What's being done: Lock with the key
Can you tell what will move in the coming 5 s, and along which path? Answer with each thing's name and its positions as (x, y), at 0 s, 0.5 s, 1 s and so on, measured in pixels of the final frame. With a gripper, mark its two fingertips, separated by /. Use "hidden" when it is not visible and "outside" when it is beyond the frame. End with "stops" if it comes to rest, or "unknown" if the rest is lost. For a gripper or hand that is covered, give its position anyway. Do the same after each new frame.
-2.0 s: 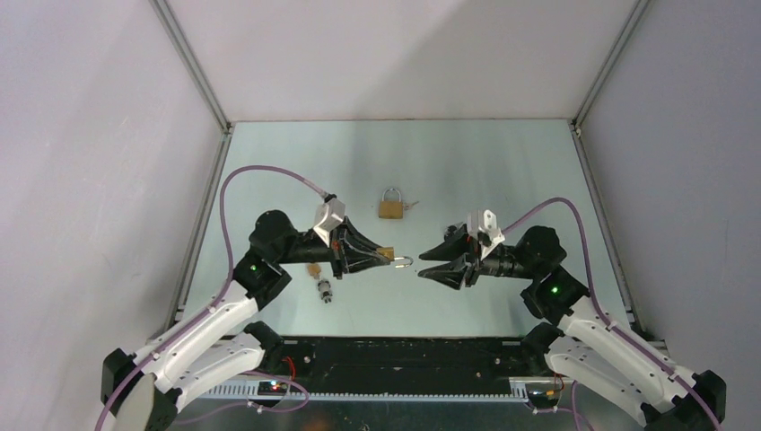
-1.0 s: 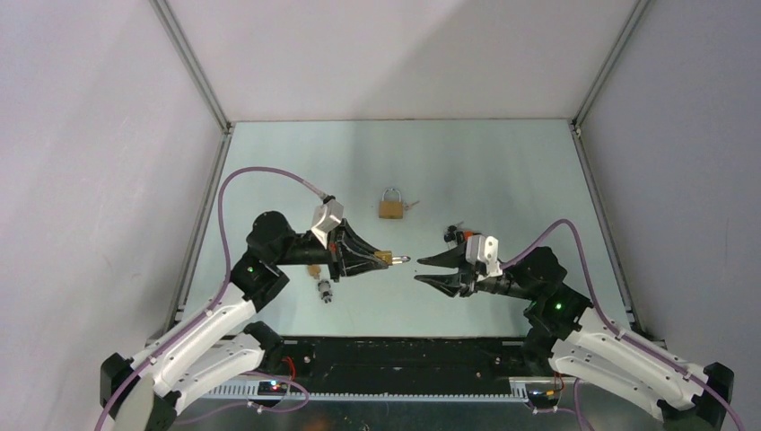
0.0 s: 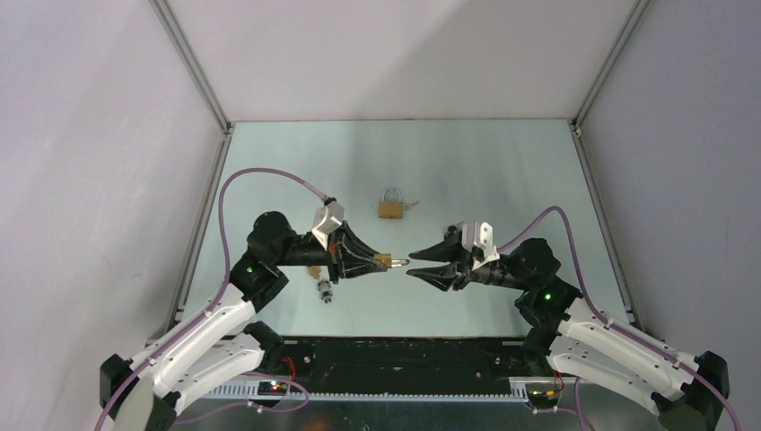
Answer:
small brass padlock: (390, 261) (388, 261) (384, 260) (382, 260) (386, 252) (392, 229) (393, 206) (398, 203) (398, 205) (399, 207) (404, 208)
robot's left gripper: (388, 264)/(388, 265) (387, 264)/(387, 265) (383, 264)/(383, 265) (383, 265)/(383, 266) (387, 259)/(387, 259) (390, 231)/(391, 231) (393, 210)/(393, 210) (397, 203)/(397, 203) (402, 205)/(402, 204) (395, 211)/(398, 211) (385, 209)/(388, 212)
robot's right gripper: (406, 269)/(408, 256) (403, 263)/(404, 262) (397, 261)/(397, 261) (390, 264)/(390, 264) (391, 256)/(391, 256) (425, 241)/(433, 225) (418, 207)/(427, 207) (413, 192)/(416, 193) (399, 191)/(400, 190) (400, 192)/(400, 192) (407, 191)/(407, 191)

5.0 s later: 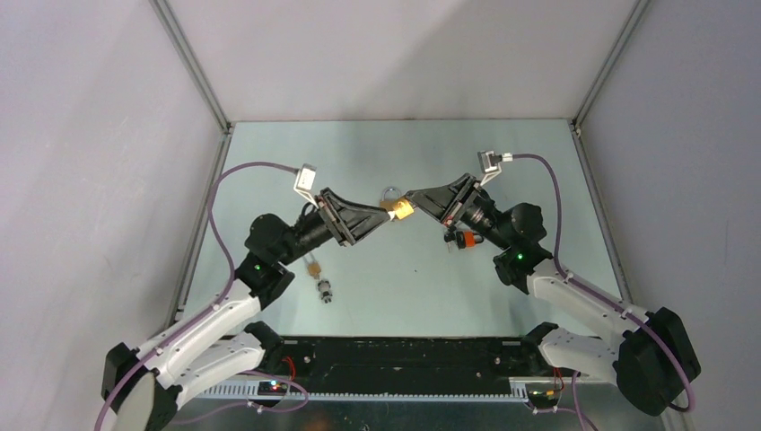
small brass padlock: (404, 208) (403, 211) (399, 207) (396, 204) (396, 208) (404, 209) (420, 211) (410, 259) (407, 282) stops
small silver key: (391, 214) hidden hidden hidden hidden hidden (383, 232) (396, 251) (400, 259) (399, 264) (398, 269)
robot's left gripper: (385, 209)/(389, 213) (396, 219)/(396, 220) (395, 219)/(395, 219) (389, 213)/(389, 213) (390, 217)/(390, 217) (389, 218)/(389, 218) (379, 230)/(379, 230) (394, 257)/(394, 257) (396, 262)/(398, 262) (387, 261)/(400, 259) (328, 246)/(357, 239)
robot's right gripper: (407, 192)/(407, 192) (405, 195)/(405, 195) (399, 202)/(399, 201) (392, 208)/(392, 208) (390, 201)/(391, 200) (394, 201)/(394, 201) (416, 194)/(416, 193) (407, 265)/(409, 265) (398, 276)/(401, 276) (399, 267)/(417, 267) (390, 247)/(412, 243)

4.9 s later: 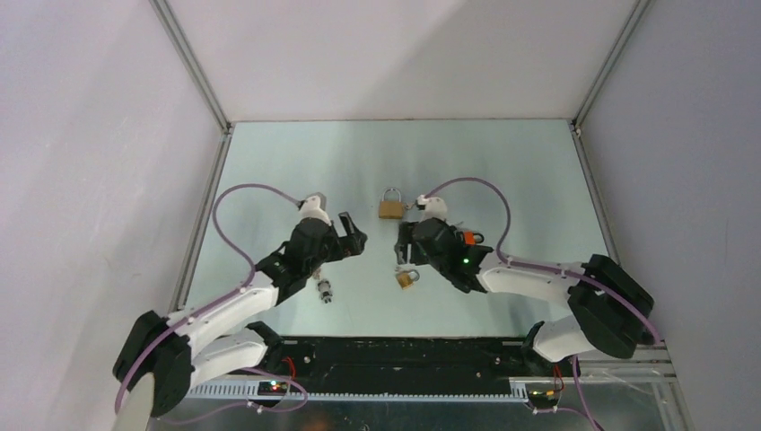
long-shackle brass padlock: (313, 265) hidden hidden hidden hidden (375, 225) (382, 237) (386, 247) (386, 245) (384, 233) (385, 227)
key with figurine keychain: (323, 289) (323, 289) (324, 289) (328, 285) (346, 272) (364, 259) (369, 262) (373, 270) (376, 262) (370, 248) (367, 246)
robot's left gripper: (336, 242)/(365, 236) (295, 274)/(325, 263) (304, 268)/(319, 262) (318, 254)/(319, 253) (331, 229)/(333, 229) (372, 232)/(373, 233) (382, 244)/(383, 246) (383, 254)/(384, 256) (374, 222)/(391, 252) (382, 224)/(389, 246) (384, 224)/(387, 236)
robot's right gripper: (396, 247)/(419, 244) (386, 260)/(404, 256) (387, 261)/(403, 257) (381, 263)/(397, 259) (367, 243)/(380, 239) (385, 209)/(397, 204) (386, 235)/(393, 222) (392, 238)/(392, 238) (395, 236)/(395, 236) (395, 220)/(395, 220) (395, 209)/(395, 209)

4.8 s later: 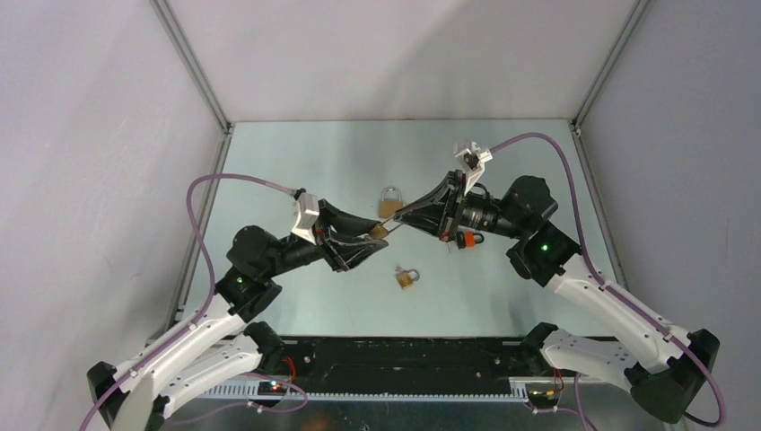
long-shackle brass padlock: (384, 229) (387, 225) (386, 231) (385, 240) (384, 251) (382, 253) (384, 251) (382, 236) (377, 209) stops
key with figurine keychain: (367, 244) (367, 252) (369, 258) (370, 261) (374, 274) (375, 279) (381, 277) (382, 263) (377, 239) (379, 239) (373, 246)
robot's left gripper: (383, 225)/(388, 240) (385, 228)/(385, 228) (386, 235)/(386, 235) (387, 245)/(387, 245) (386, 257)/(386, 257) (381, 260)/(381, 260) (383, 258)/(383, 258) (381, 230)/(381, 230) (379, 215)/(379, 215) stops
robot's right gripper: (395, 212)/(395, 212) (396, 208)/(396, 208) (392, 216)/(392, 216) (385, 224)/(385, 224) (378, 240)/(378, 240) (374, 247)/(374, 247) (368, 246)/(368, 246) (391, 232)/(396, 215) (391, 250)/(397, 226) (371, 250)/(375, 224) (365, 233)/(365, 233)

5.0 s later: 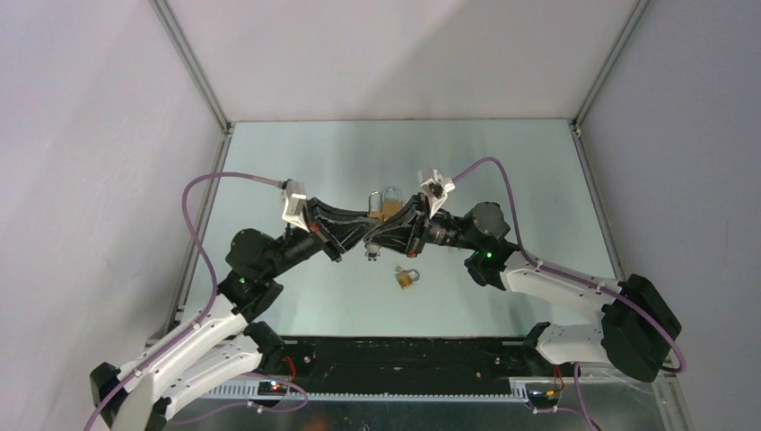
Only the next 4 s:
long-shackle brass padlock: (375, 208) (350, 200) (332, 196) (343, 255) (344, 266) (337, 272) stops
key with figurine keychain: (372, 246) (365, 258) (361, 260) (359, 270) (354, 275) (358, 272) stops
robot's left gripper: (379, 217)/(379, 217) (353, 205)/(353, 205) (334, 204)/(334, 204) (344, 263)/(344, 263) (342, 272)/(344, 271) (330, 270)/(352, 263) (310, 244)/(338, 234) (273, 230)/(303, 225) (242, 242)/(275, 235)
robot's right gripper: (365, 234)/(365, 234) (356, 255)/(356, 255) (351, 249)/(351, 249) (355, 255)/(355, 255) (353, 263)/(353, 263) (341, 253)/(357, 258) (364, 228)/(386, 230) (484, 189)/(517, 200) (601, 214)/(632, 239)

